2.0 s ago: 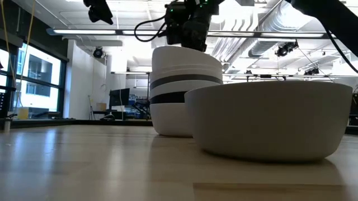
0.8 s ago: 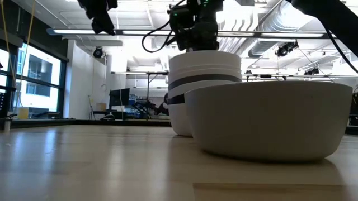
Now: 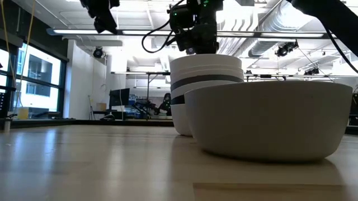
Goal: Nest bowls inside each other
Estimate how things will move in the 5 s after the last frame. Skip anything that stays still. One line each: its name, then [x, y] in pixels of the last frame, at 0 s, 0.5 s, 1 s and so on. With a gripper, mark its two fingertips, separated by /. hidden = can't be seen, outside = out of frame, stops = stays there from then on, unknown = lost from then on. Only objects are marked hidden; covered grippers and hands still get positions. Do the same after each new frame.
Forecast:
robot's right gripper: [205, 77]/[205, 77] [209, 82]/[209, 82] [197, 71]/[198, 74] [202, 71]/[202, 75] [200, 72]/[200, 73] [200, 72]/[200, 72] [200, 72]/[200, 72] [200, 72]/[200, 72] [200, 72]/[200, 72] [200, 69]/[200, 70] [212, 29]/[211, 35]

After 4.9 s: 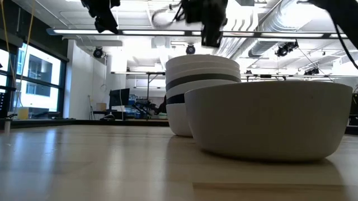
gray bowl: [268, 120] [268, 120] [268, 120] [268, 120] [268, 120] [268, 120] [268, 120] [268, 120] [268, 120] [273, 105] [286, 66]
robot's left gripper: [118, 32]/[117, 27] [118, 33]/[117, 27] [119, 31]/[118, 25] [121, 28]/[120, 21] [127, 20]/[125, 12] [129, 20]/[126, 12] stops
robot's right gripper: [210, 42]/[209, 47] [224, 0]/[223, 8] outside outside [334, 11]/[326, 17] [296, 62]/[294, 67] [271, 71]/[273, 76] [282, 98]/[283, 100] [280, 105]/[281, 108] [285, 108]/[285, 108] [294, 101]/[294, 101]

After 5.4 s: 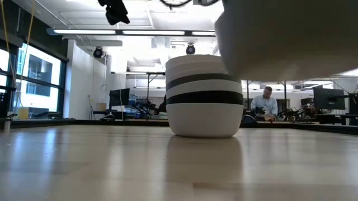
gray bowl: [295, 36] [258, 41] [221, 46] [204, 57] [203, 64] stops
robot's left gripper: [128, 22]/[126, 15] [129, 22]/[126, 15] [128, 22]/[126, 15] [127, 23]/[124, 15] [127, 23]/[124, 15] [127, 23]/[124, 15] [124, 35]/[121, 28] [140, 4]/outside outside outside outside
robot's right gripper: [286, 55]/[286, 55] [241, 15]/[241, 15] [222, 45]/[222, 45] [214, 64]/[214, 64] [214, 73]/[214, 73] [210, 70]/[211, 72] [206, 62]/[209, 67] outside/[207, 3] outside outside [250, 8]/[249, 11]

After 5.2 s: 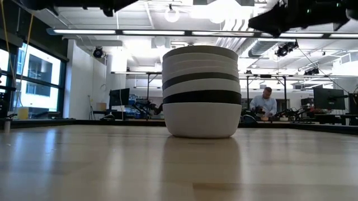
robot's left gripper: outside [136, 13]/[138, 9] [136, 11]/[137, 7] [146, 22]/[147, 18] outside outside outside outside outside outside outside
robot's right gripper: [248, 21]/[247, 24] [252, 33]/[252, 37] [257, 26]/[254, 31] [254, 44]/[251, 47] [265, 16]/[263, 21] outside outside outside outside outside outside

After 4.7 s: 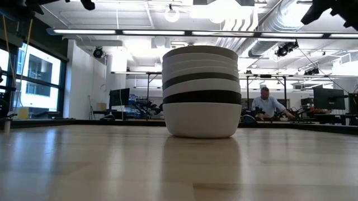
robot's left gripper: outside outside outside outside outside outside outside outside outside outside [96, 6]/outside
robot's right gripper: outside outside [284, 19]/[278, 26] [275, 50]/[272, 53] [279, 51]/[275, 56] [283, 50]/[278, 54] [287, 51]/[280, 53] [283, 52]/[278, 54] [293, 50]/[284, 52] stops

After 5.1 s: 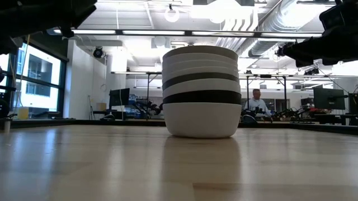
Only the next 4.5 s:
robot's left gripper: [97, 7]/[98, 0] [109, 29]/[108, 25] [110, 51]/[107, 47] outside [88, 4]/outside [89, 8]/[83, 1] [94, 32]/[89, 26] [93, 45]/[87, 40] [90, 41]/[81, 36] [89, 40]/[79, 33]

